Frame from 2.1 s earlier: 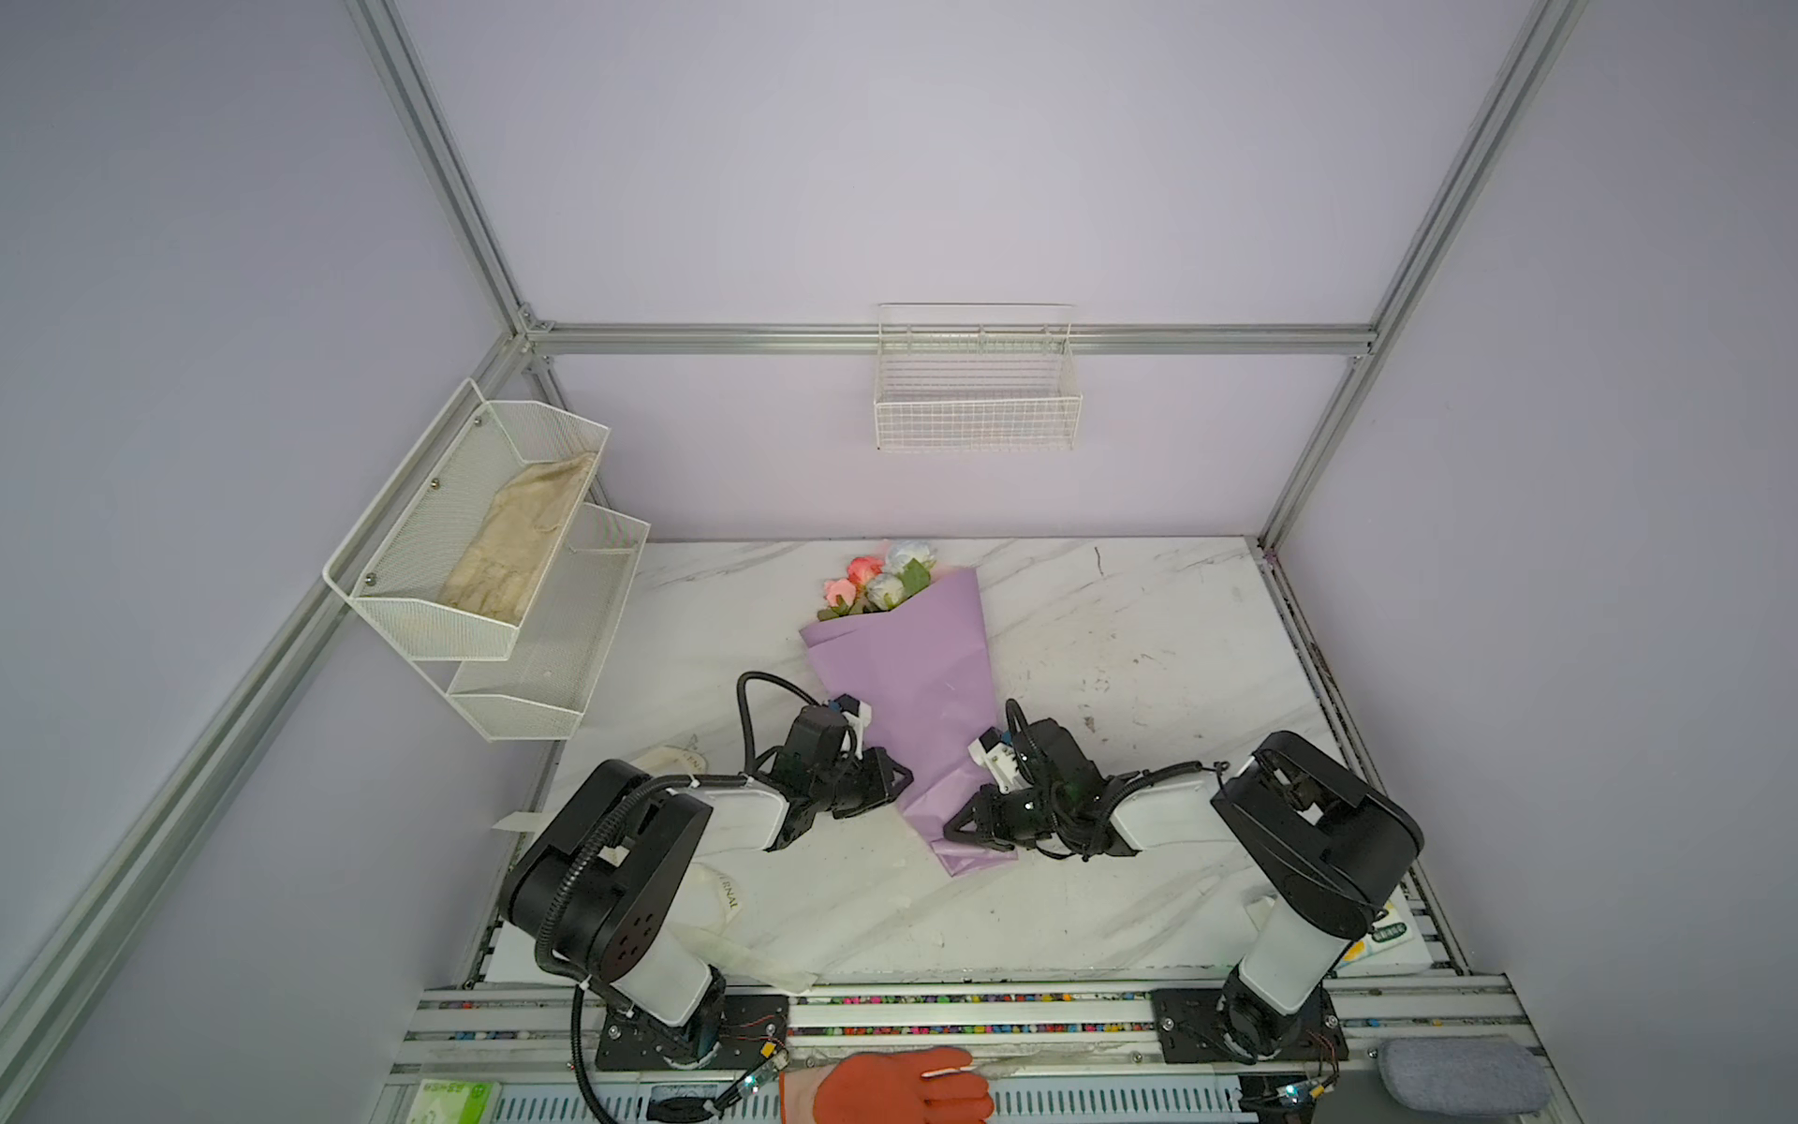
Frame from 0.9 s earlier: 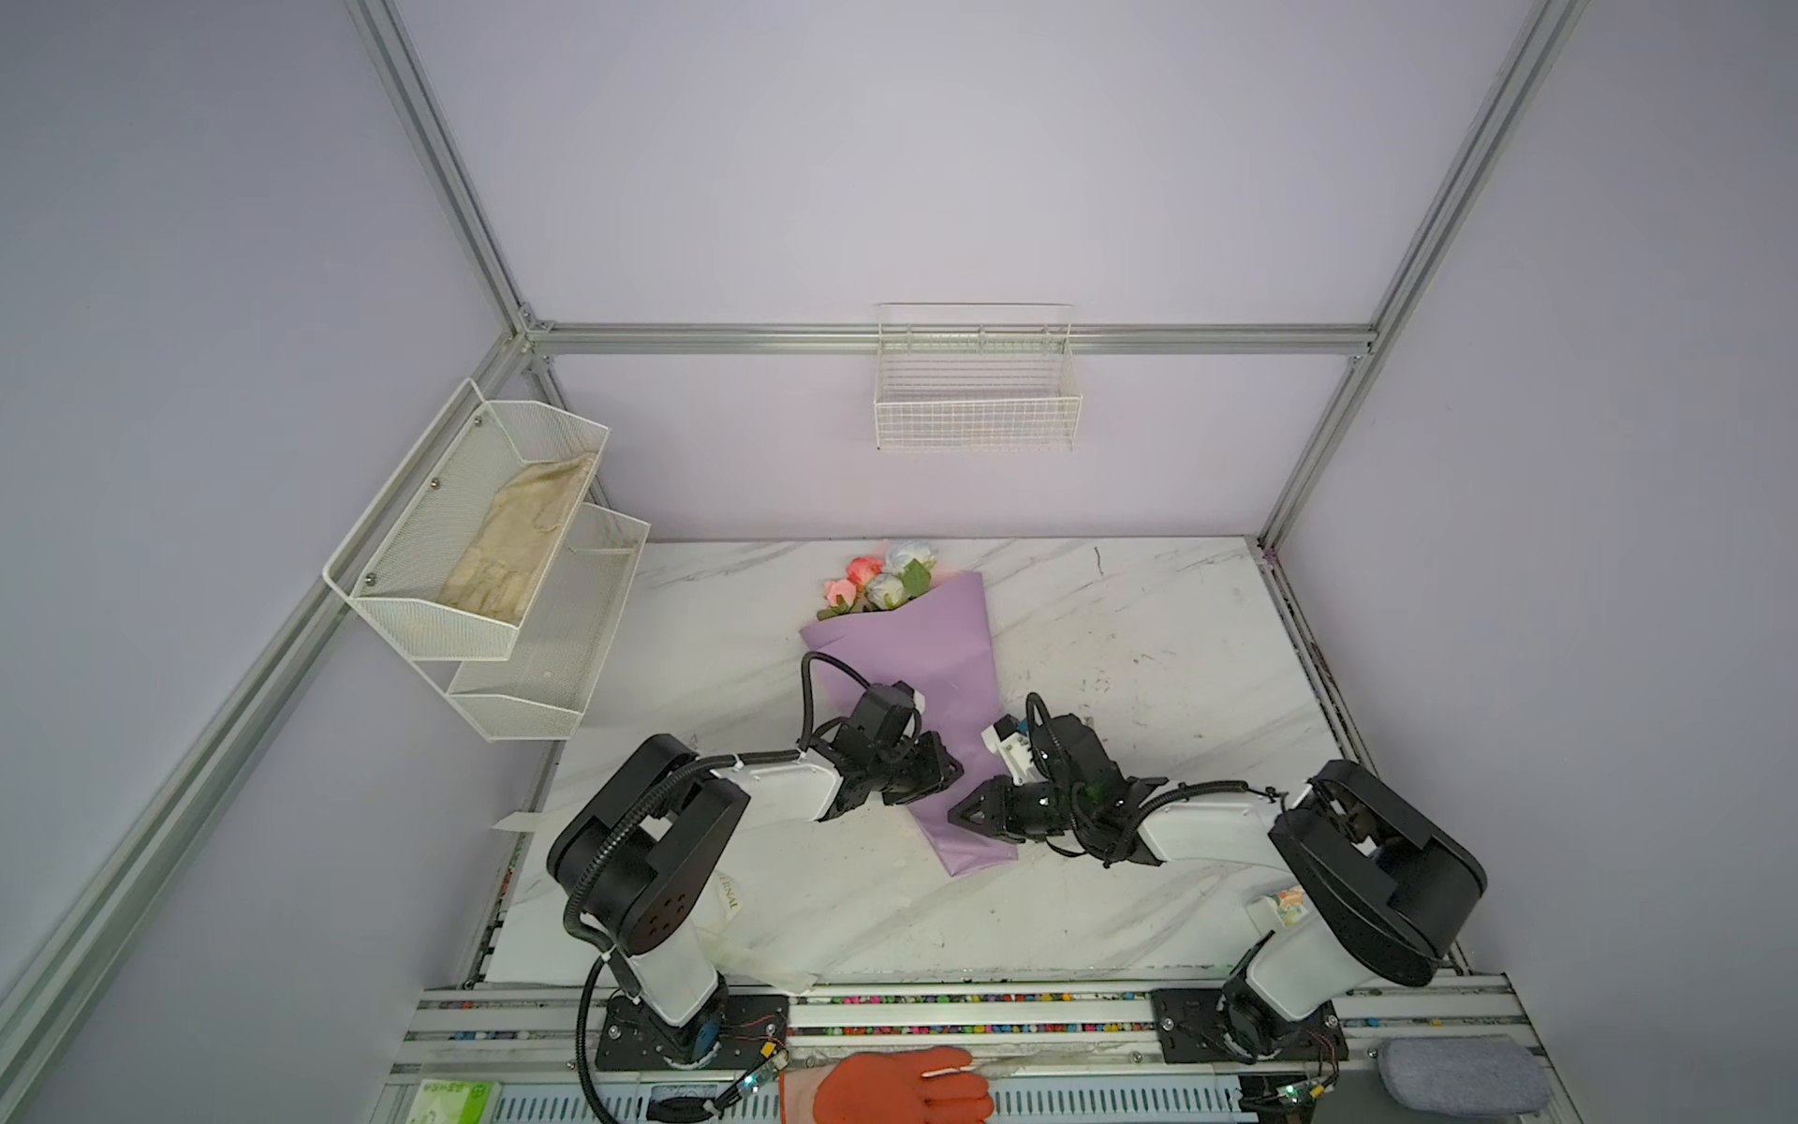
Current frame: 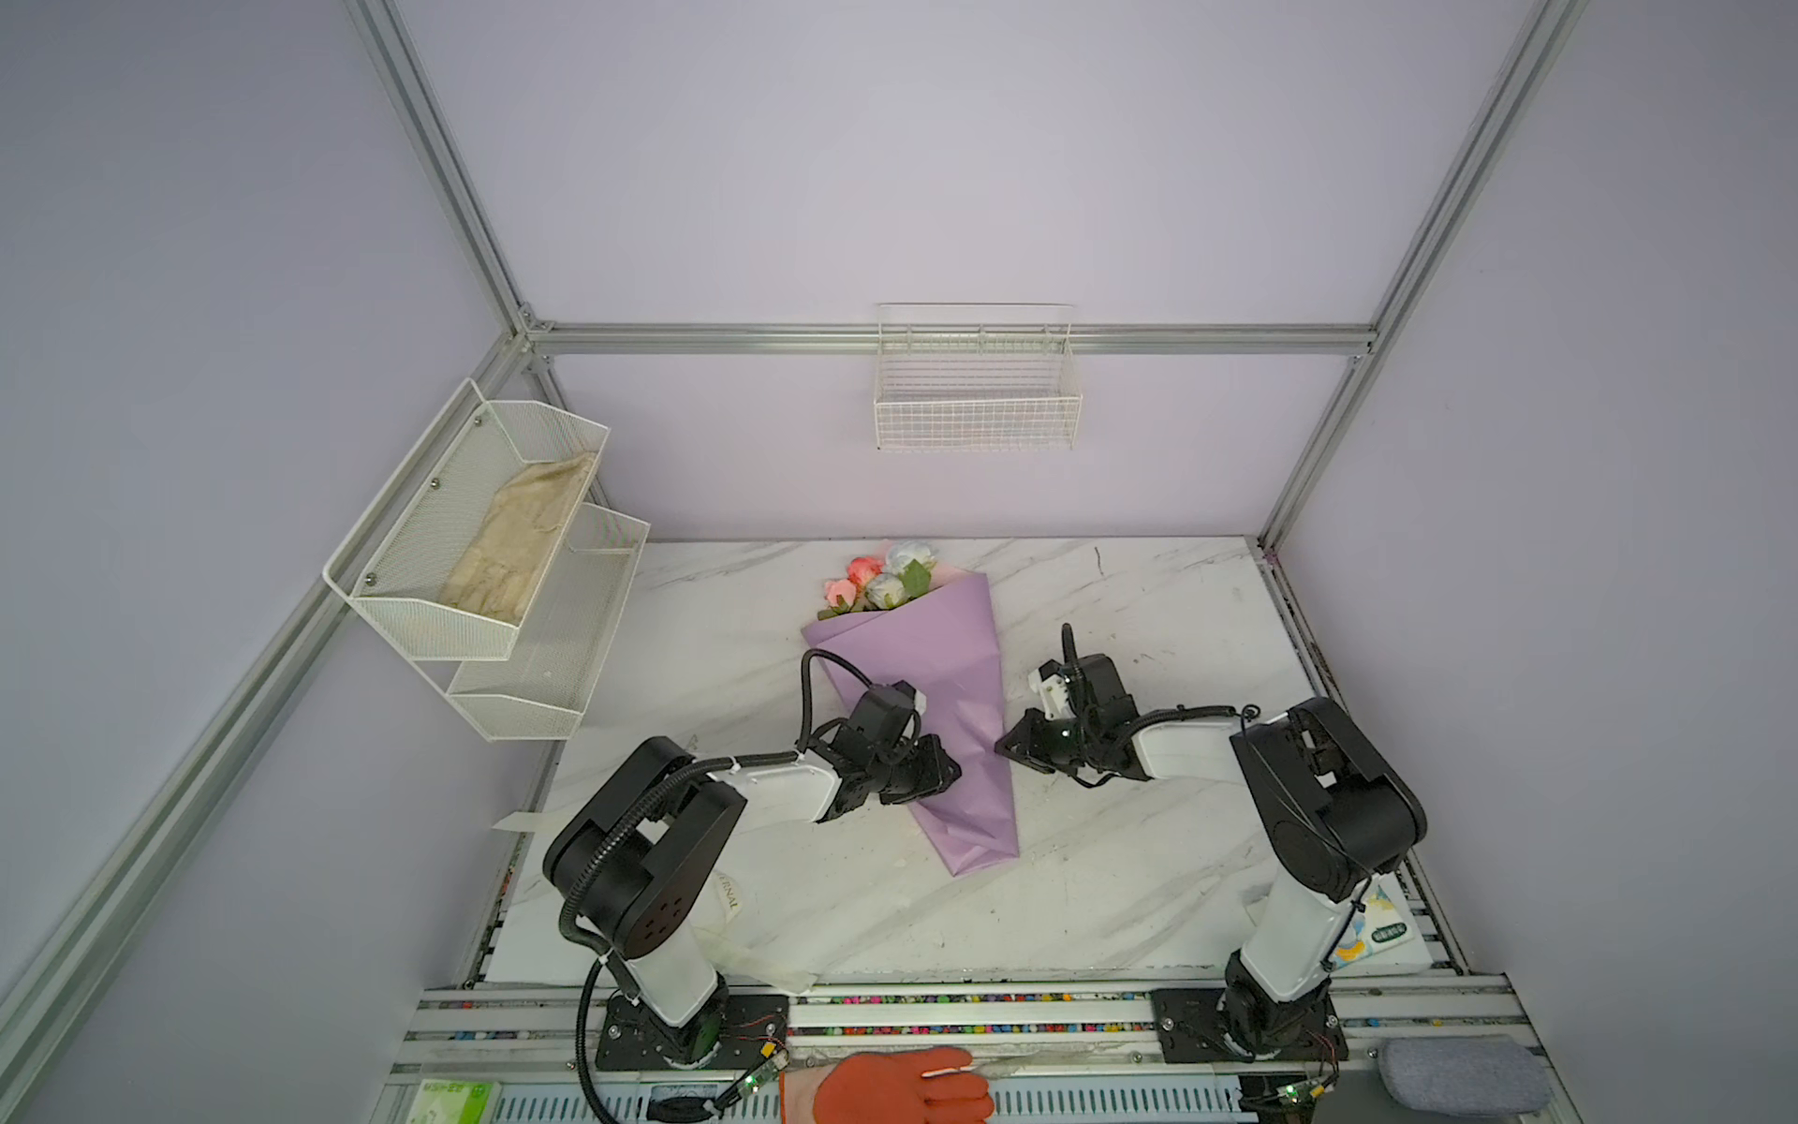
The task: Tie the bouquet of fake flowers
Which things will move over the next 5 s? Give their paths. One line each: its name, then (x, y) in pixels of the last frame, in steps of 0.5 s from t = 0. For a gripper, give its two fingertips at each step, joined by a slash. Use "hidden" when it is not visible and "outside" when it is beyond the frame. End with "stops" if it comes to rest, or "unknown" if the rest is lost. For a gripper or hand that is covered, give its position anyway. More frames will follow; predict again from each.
robot's left gripper: (952, 775)/(961, 773) (953, 780)/(965, 778) (991, 813)/(1004, 815) (988, 839)/(992, 840) (985, 843)/(990, 844) (985, 843)/(990, 844) (985, 844)/(989, 845) (985, 844)/(989, 845) (984, 845)/(988, 846) (967, 842)/(984, 846) (870, 755)/(922, 744)
robot's right gripper: (998, 747)/(1003, 750) (981, 715)/(987, 717) (978, 718)/(984, 721) (995, 693)/(1001, 696) (1004, 678)/(1010, 681) (989, 733)/(991, 734) (996, 671)/(999, 673) (982, 648)/(985, 650) (985, 595)/(988, 597) (999, 596)/(1010, 602) (1008, 676)/(1030, 687)

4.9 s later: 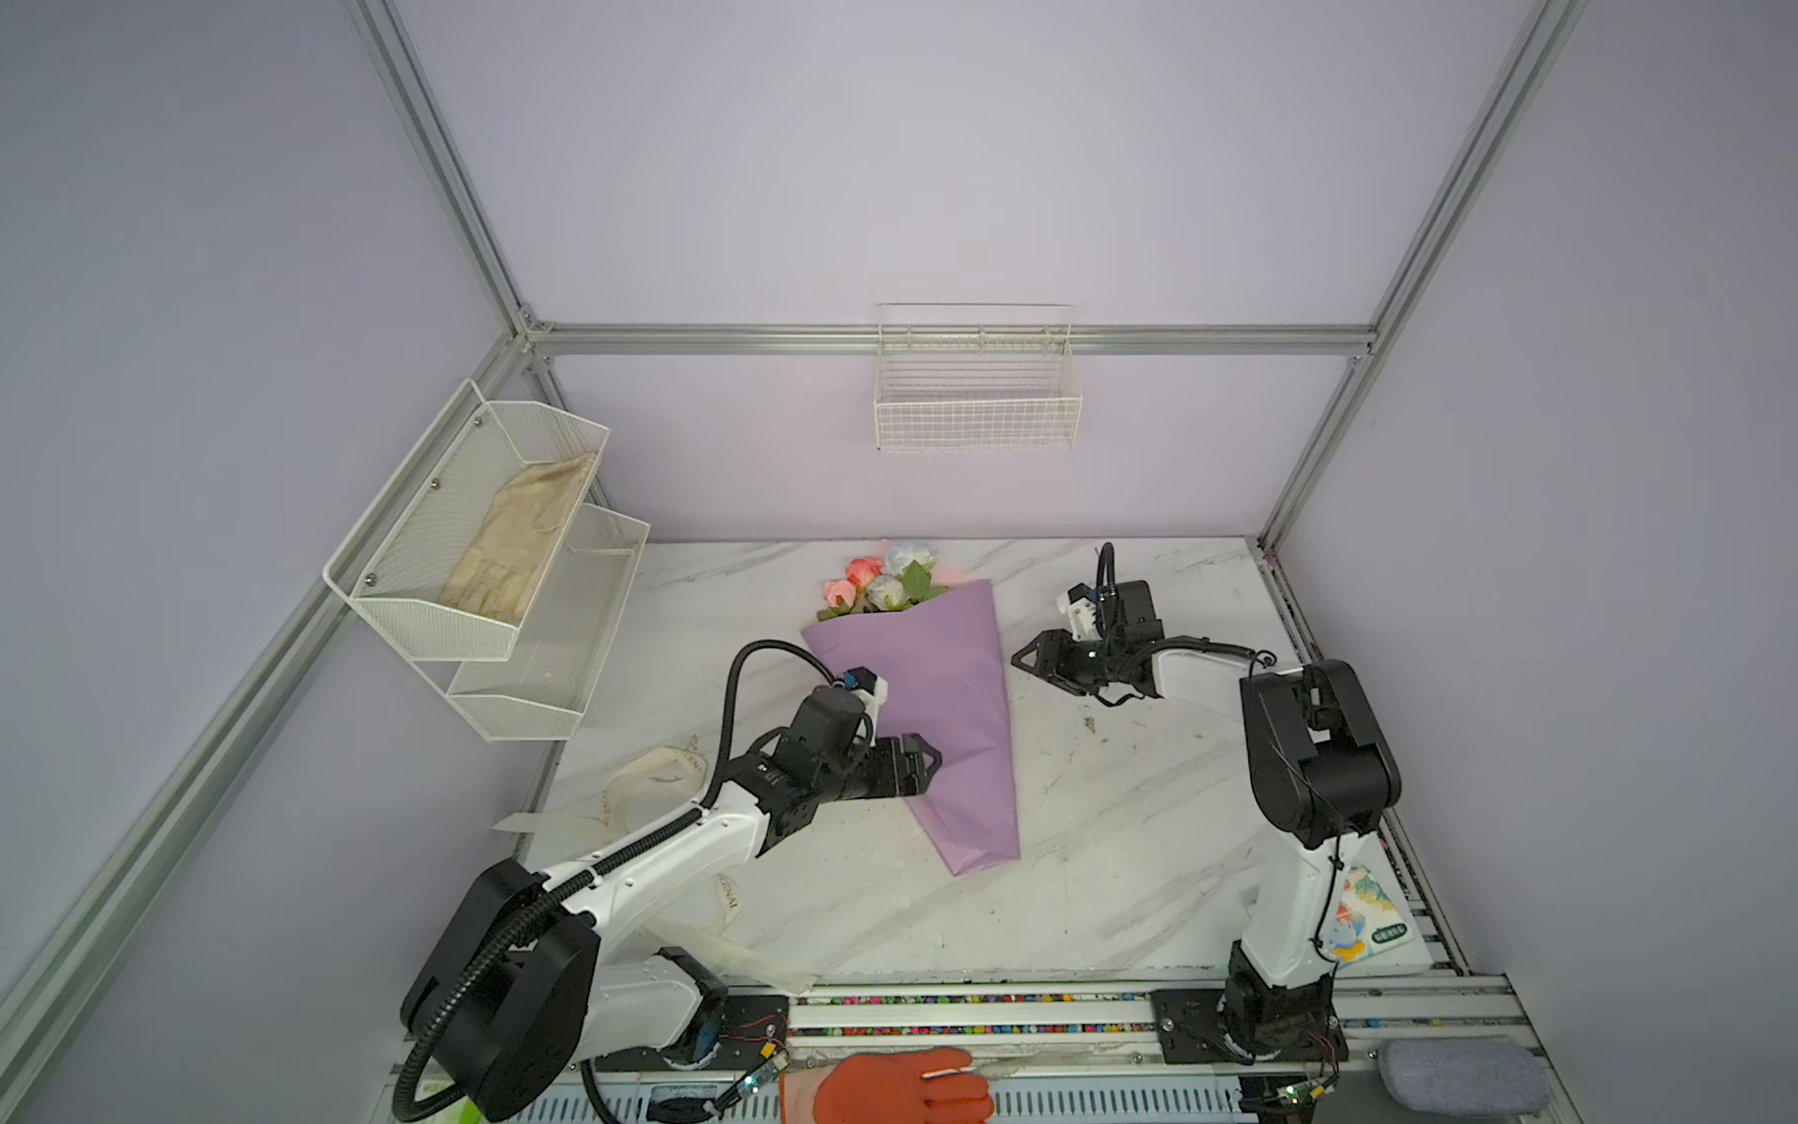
purple-wrapped flower bouquet: (921, 694) (924, 688) (927, 683) (948, 657) (966, 632) stops
cream ribbon: (641, 837) (641, 837) (641, 837) (641, 837) (641, 837) (641, 837) (641, 838) (641, 843) (649, 852) (671, 869) (699, 874)
robot's left gripper: (890, 764)/(939, 759) (863, 757)/(903, 735) (892, 731)/(898, 726) (909, 696)/(915, 694) (926, 664)/(931, 662) (921, 646)/(938, 636) (853, 665)/(892, 651) (651, 804)/(714, 758) (594, 865)/(651, 803) (640, 893)/(669, 855) (742, 796)/(743, 795)
robot's right gripper: (1011, 660)/(1032, 670) (996, 685)/(1018, 695) (984, 674)/(1000, 682) (999, 672)/(1003, 675) (1024, 655)/(1025, 656) (1025, 628)/(1038, 639) (1066, 616)/(1088, 630) (1029, 684)/(1052, 694) (1001, 675)/(1025, 683) (1002, 674)/(1027, 683) (1028, 662)/(1060, 673)

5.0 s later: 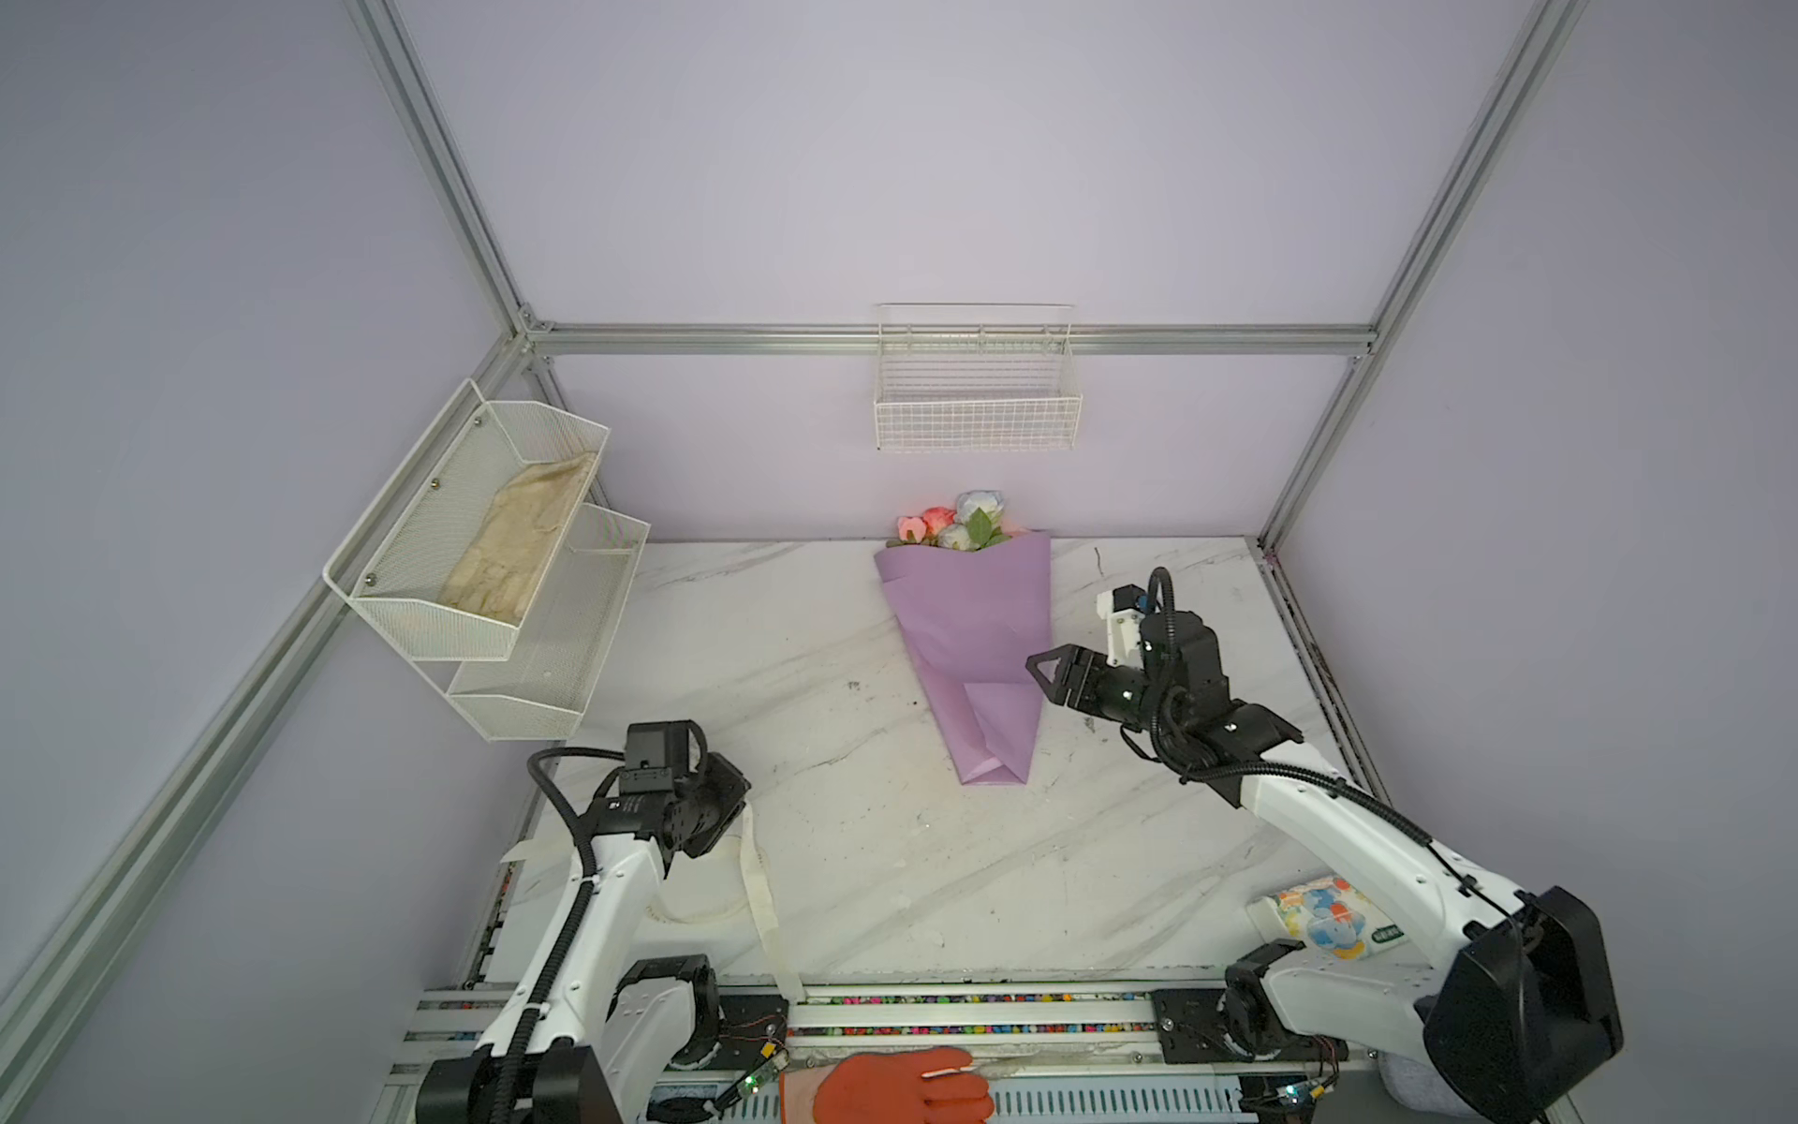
cream ribbon: (700, 874) (775, 840) (804, 823) (885, 791) (967, 758) (984, 804) (1000, 832) (1025, 801) (1043, 771) (1039, 790) (1039, 790)
robot's left gripper: (742, 796)/(743, 795) (905, 761)/(906, 760) (925, 735)/(926, 735) (926, 732)/(927, 731) (838, 735)/(898, 713) (733, 788)/(797, 746) (753, 819)/(811, 779) (777, 797)/(777, 797) (653, 752)/(675, 734) (655, 815)/(704, 769) (712, 808)/(759, 774)
robot's right gripper: (1028, 662)/(1060, 673) (996, 698)/(1014, 702) (920, 779)/(944, 762) (916, 751)/(917, 751) (1102, 651)/(1103, 651) (1304, 607)/(1306, 607) (1248, 600)/(1249, 600) (1316, 610)/(1318, 610) (1374, 620)/(1375, 621) stops

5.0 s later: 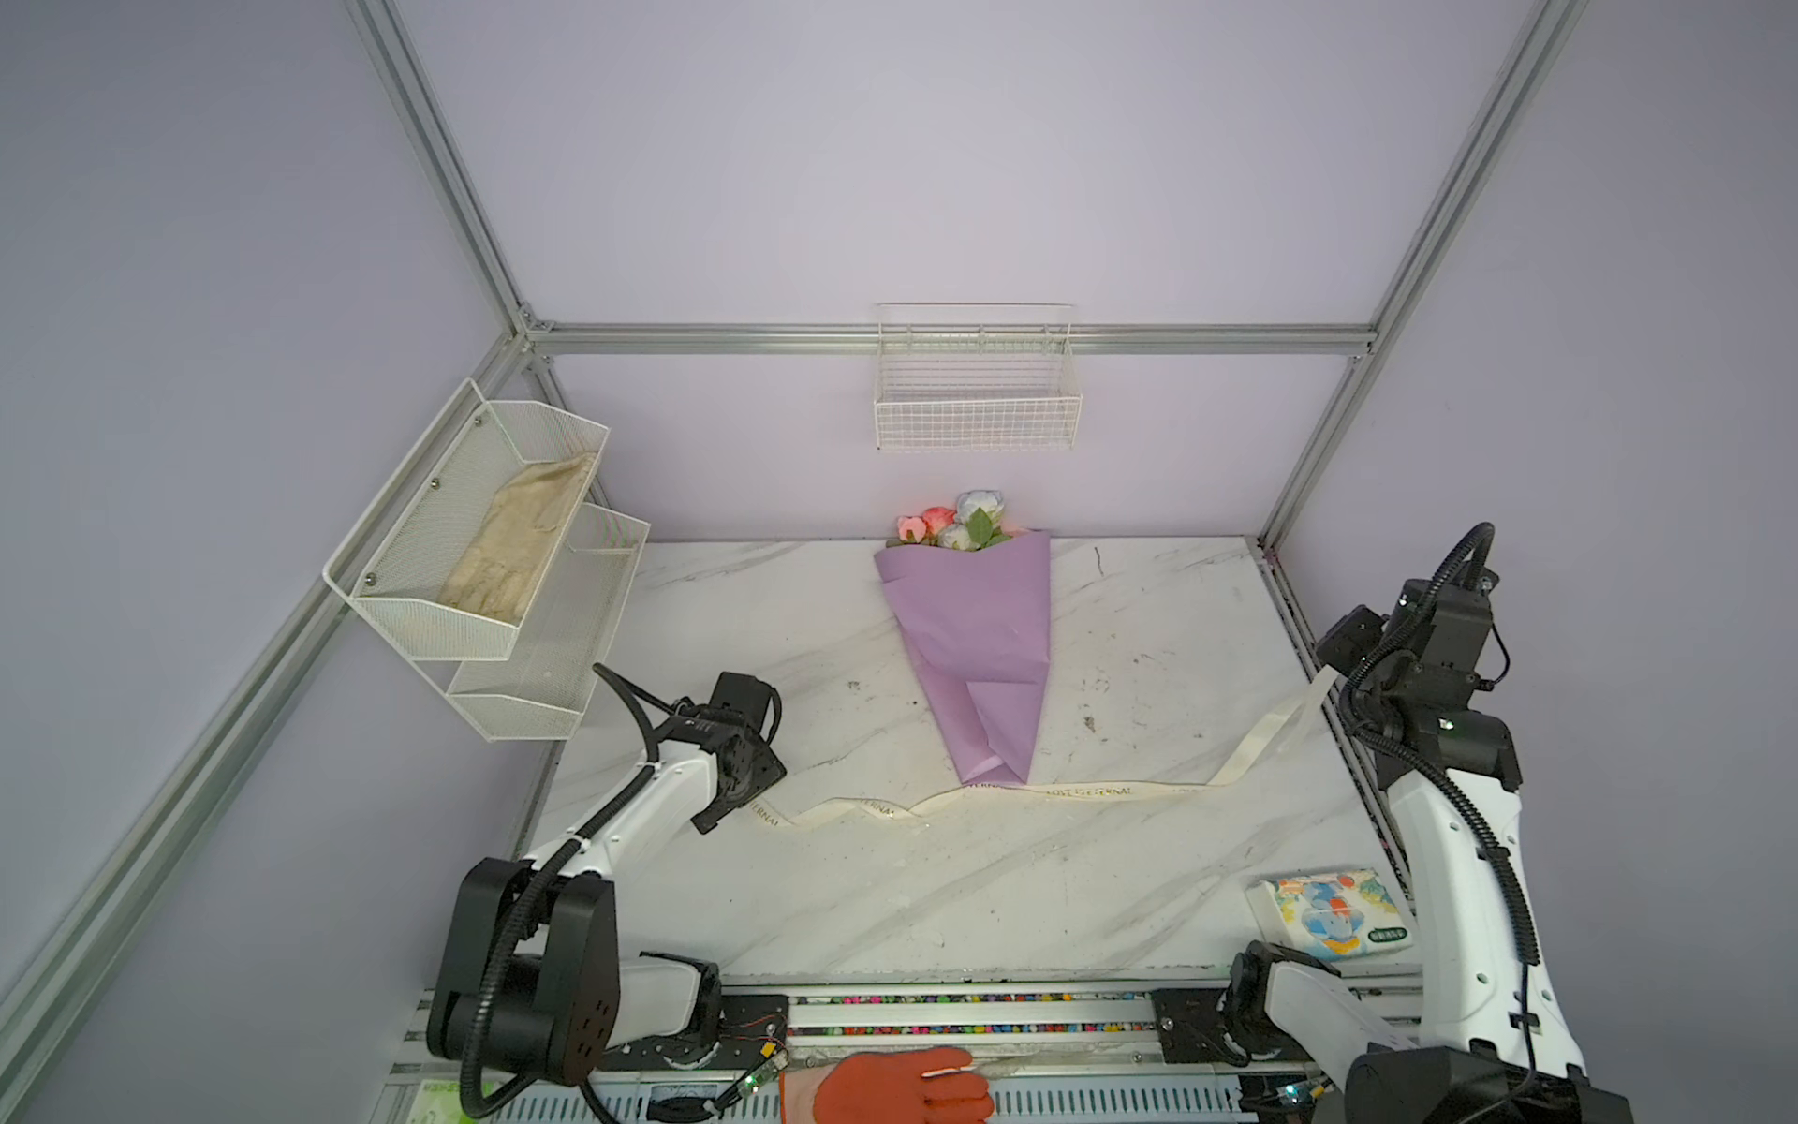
cream ribbon: (1039, 790) (1039, 790) (1039, 787) (1034, 774) (1013, 786) stops
robot's left gripper: (712, 808)/(759, 774) (733, 807)/(765, 786) (739, 785)/(740, 784) (634, 742)/(635, 742) (628, 747)/(629, 746) (648, 777)/(666, 761) (702, 735)/(762, 696) (860, 656)/(903, 627) (896, 623)/(921, 598) (921, 602)/(929, 592) (928, 594)/(929, 594)
robot's right gripper: (1371, 629)/(1372, 630) (1364, 629)/(1366, 630) (1365, 629)/(1366, 630) (1383, 651)/(1384, 652) (1349, 699)/(1351, 700) (1326, 687)/(1353, 711) (1191, 613)/(1220, 631) (1057, 617)/(1078, 635) (1030, 588)/(1048, 605) (1003, 571)/(1015, 588) (997, 581)/(998, 583)

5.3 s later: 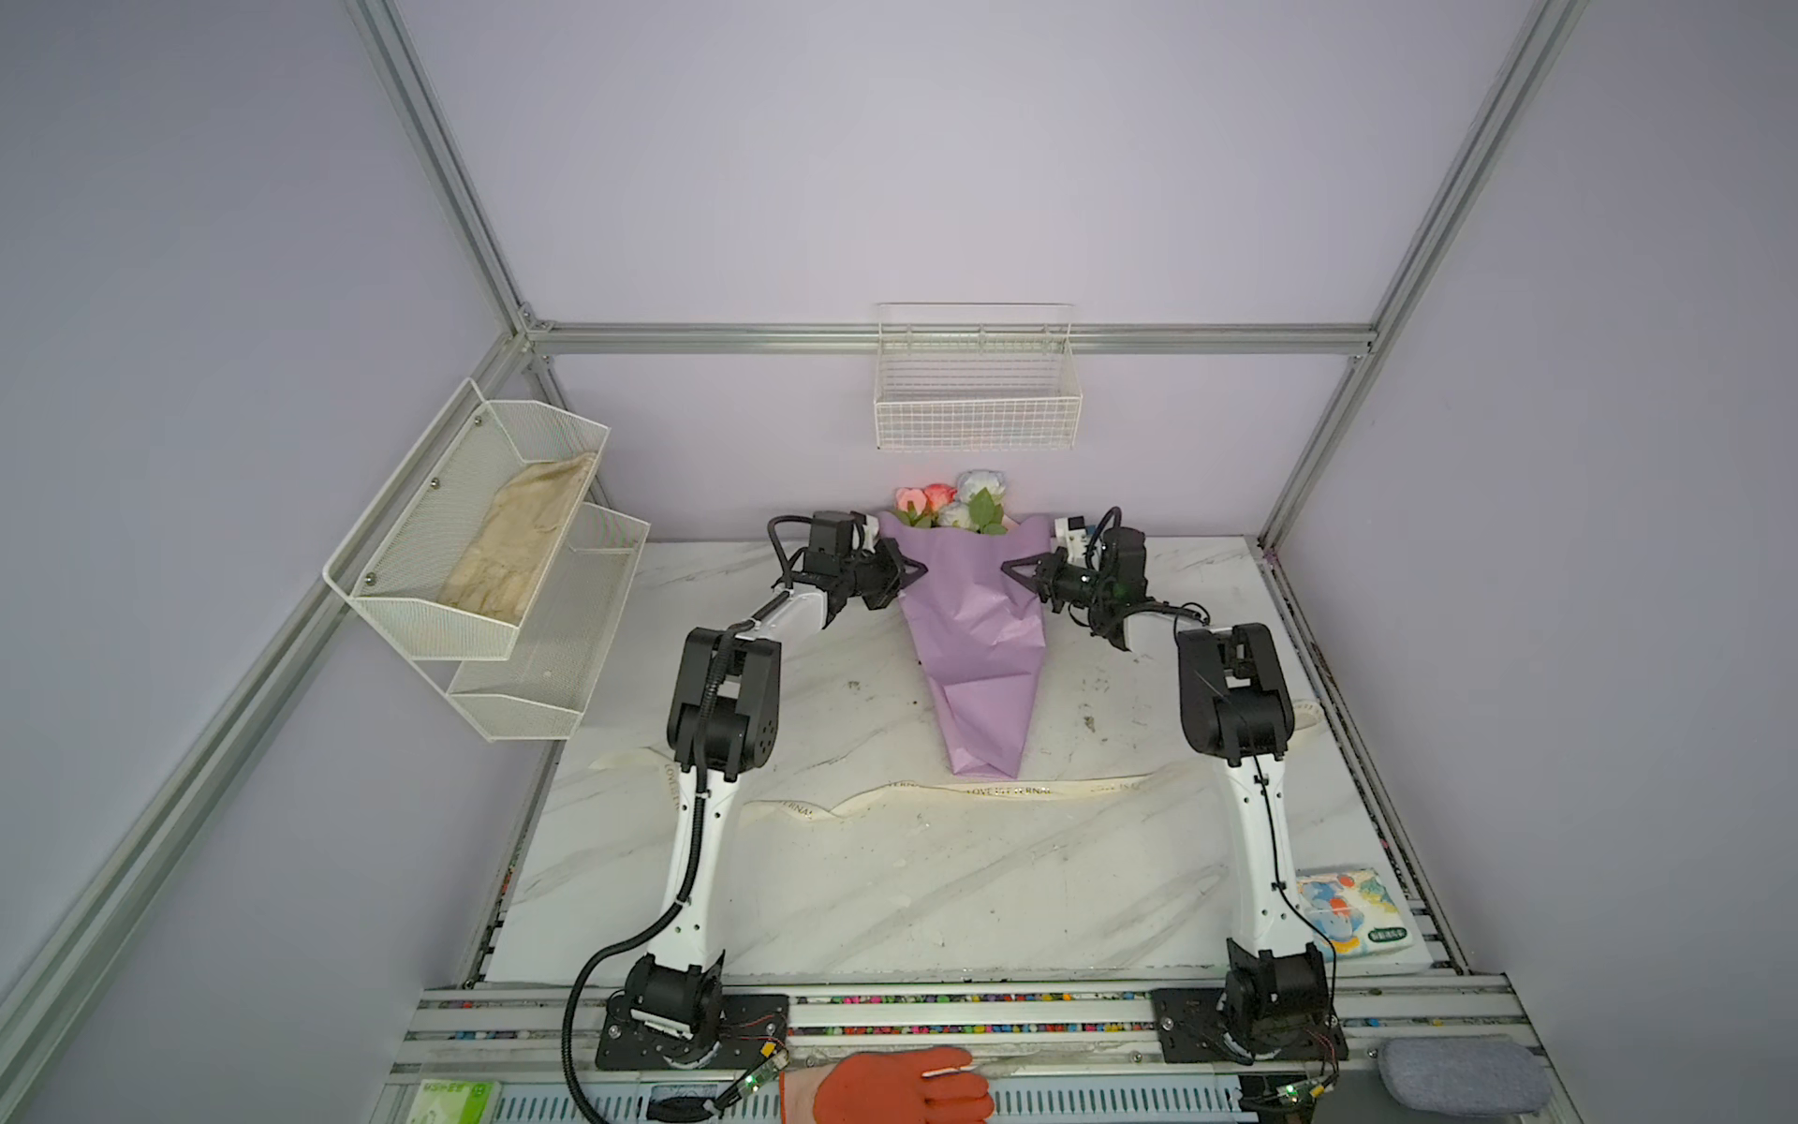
purple-wrapped flower bouquet: (972, 610) (979, 623) (989, 700) (986, 749) (983, 759) stops
robot's left gripper: (927, 568)/(927, 567) (922, 583)/(922, 583) (933, 659)/(933, 659) (932, 702)/(932, 702) (930, 712)/(931, 710) (930, 712)/(930, 712) (927, 713)/(928, 712) (902, 724)/(932, 704) (825, 739)/(881, 711) (727, 797)/(776, 754) (746, 835)/(781, 802)
robot's right gripper: (1000, 567)/(1000, 568) (1012, 562)/(1013, 563) (1025, 640)/(1025, 640) (1025, 700)/(1027, 701) (1024, 707)/(1029, 712) (1026, 707)/(1027, 708) (1027, 702)/(1030, 705) (1043, 687)/(1067, 705) (1079, 656)/(1107, 674) (1091, 633)/(1123, 649) (1110, 645)/(1147, 663)

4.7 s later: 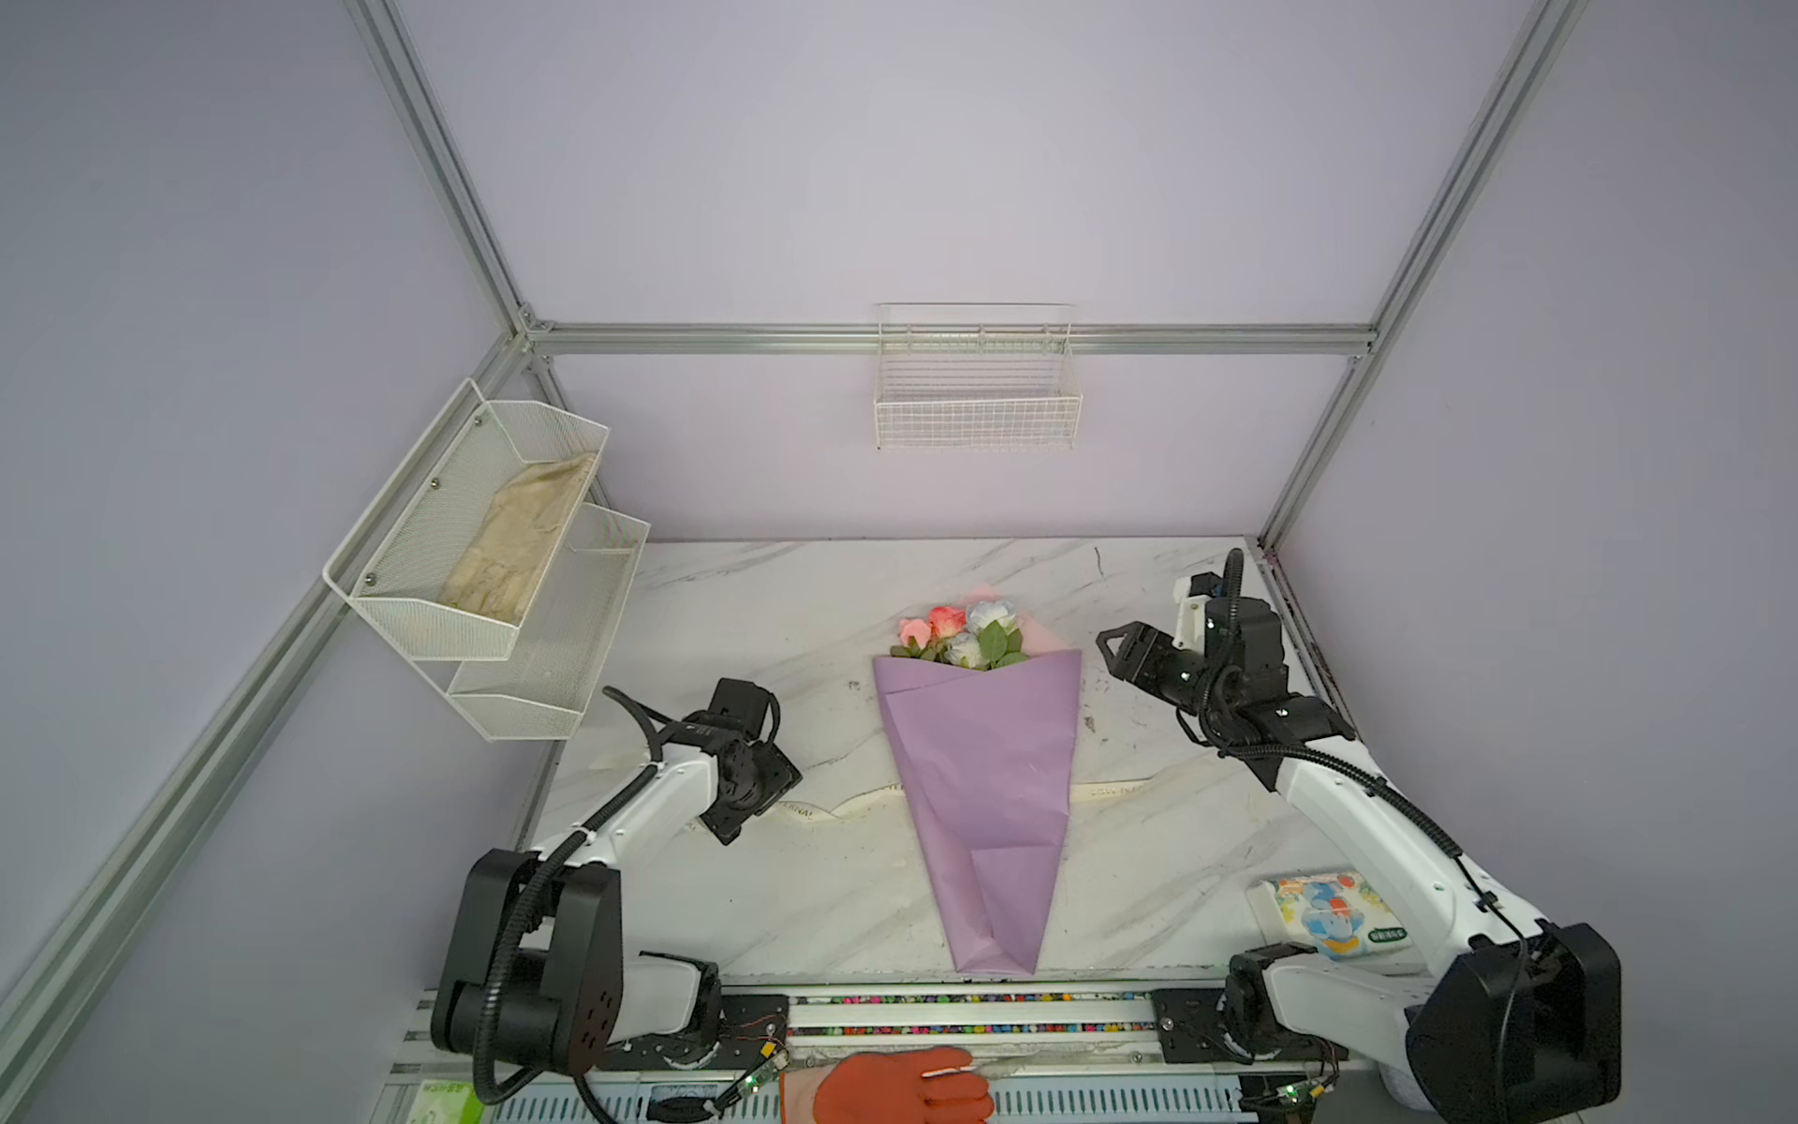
cream ribbon: (1000, 790) (1000, 790) (1000, 790) (1004, 784) (1006, 778) (1013, 777) (1006, 763) (959, 745) (908, 745) stops
robot's left gripper: (741, 823)/(784, 784) (744, 829)/(778, 797) (764, 797)/(765, 797) (763, 747)/(763, 747) (766, 731)/(767, 730) (750, 734)/(751, 734) (752, 722)/(753, 722) (773, 671)/(774, 671) (748, 680)/(748, 679) (732, 684)/(732, 684) (776, 678)/(777, 678)
robot's right gripper: (1099, 638)/(1133, 655) (1124, 646)/(1168, 669) (1211, 675)/(1259, 722) (1272, 720)/(1308, 759) (1273, 725)/(1307, 755) (1272, 733)/(1275, 735) (1281, 633)/(1282, 633) (1000, 608)/(1001, 607) (892, 651)/(892, 651) (869, 657)/(870, 657) (804, 708)/(805, 708)

